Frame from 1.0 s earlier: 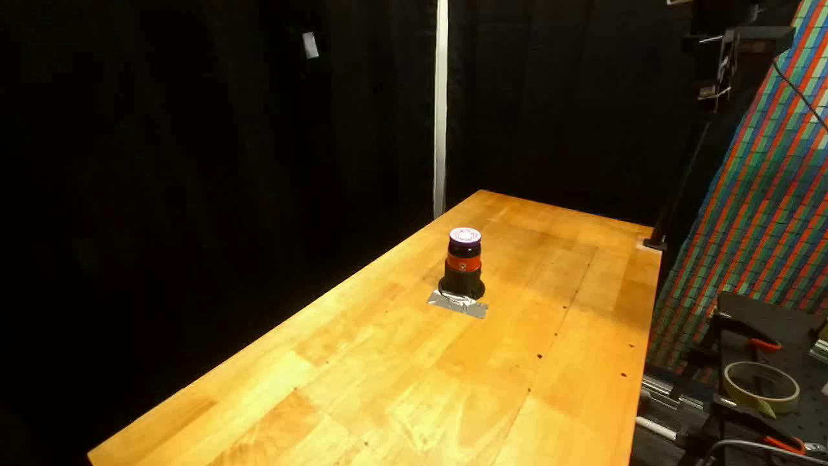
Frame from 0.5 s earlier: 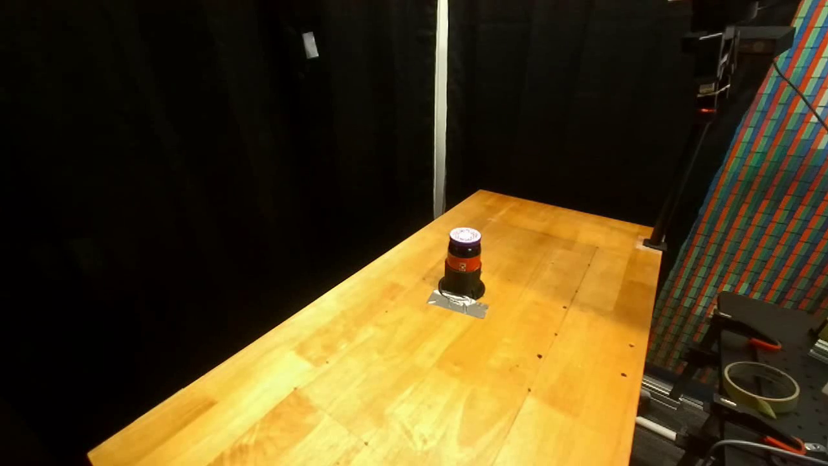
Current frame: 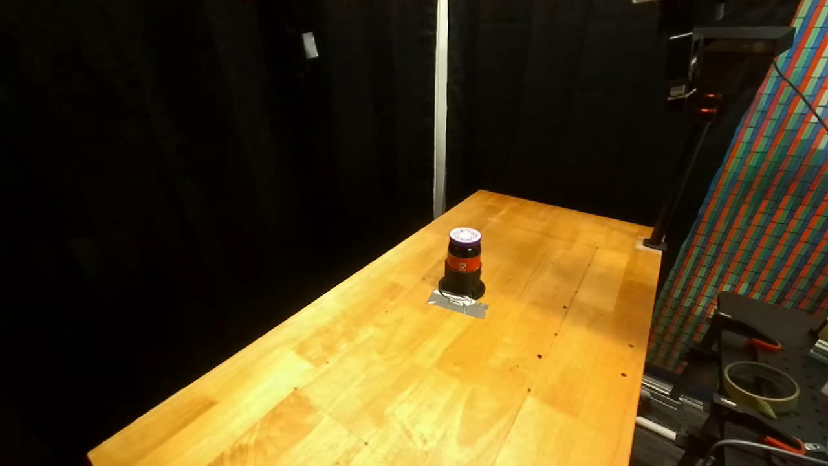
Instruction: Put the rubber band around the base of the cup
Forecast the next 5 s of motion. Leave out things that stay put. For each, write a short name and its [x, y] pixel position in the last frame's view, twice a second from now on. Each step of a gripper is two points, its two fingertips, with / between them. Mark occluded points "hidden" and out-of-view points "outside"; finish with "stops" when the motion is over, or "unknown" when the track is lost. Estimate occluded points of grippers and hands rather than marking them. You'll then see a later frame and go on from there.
rubber band: [682, 95] [583, 128] [493, 164] [464, 213] [457, 231] [458, 237] [463, 239] [470, 244] stops
gripper: [685, 103]/[678, 111] [574, 125]/[562, 136] [501, 164]/[483, 178] [472, 209]/[454, 227] [466, 225]/[448, 244] [466, 232]/[449, 251] [474, 234]/[459, 253] [491, 243]/[478, 260] [501, 248]/[491, 261] [494, 260]/[490, 264] [489, 262]/[488, 263]

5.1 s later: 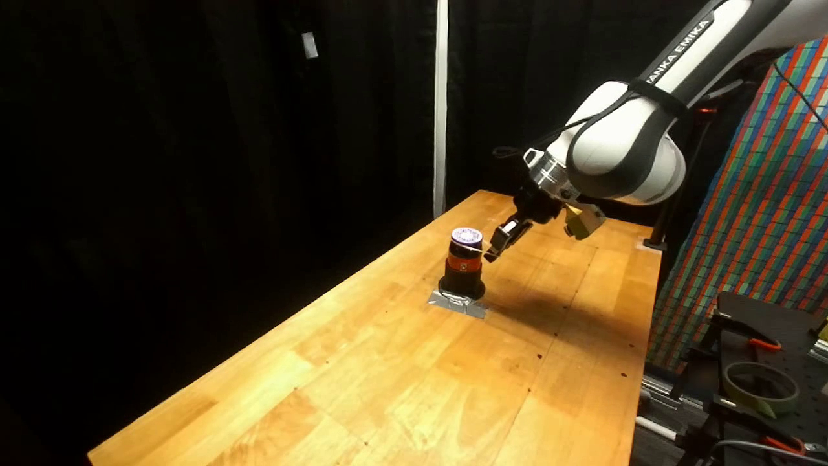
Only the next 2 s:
gripper: [489, 260]/[487, 261] [485, 250]/[484, 251] [496, 261]/[495, 261] [498, 248]/[497, 248] [500, 233]/[499, 233]

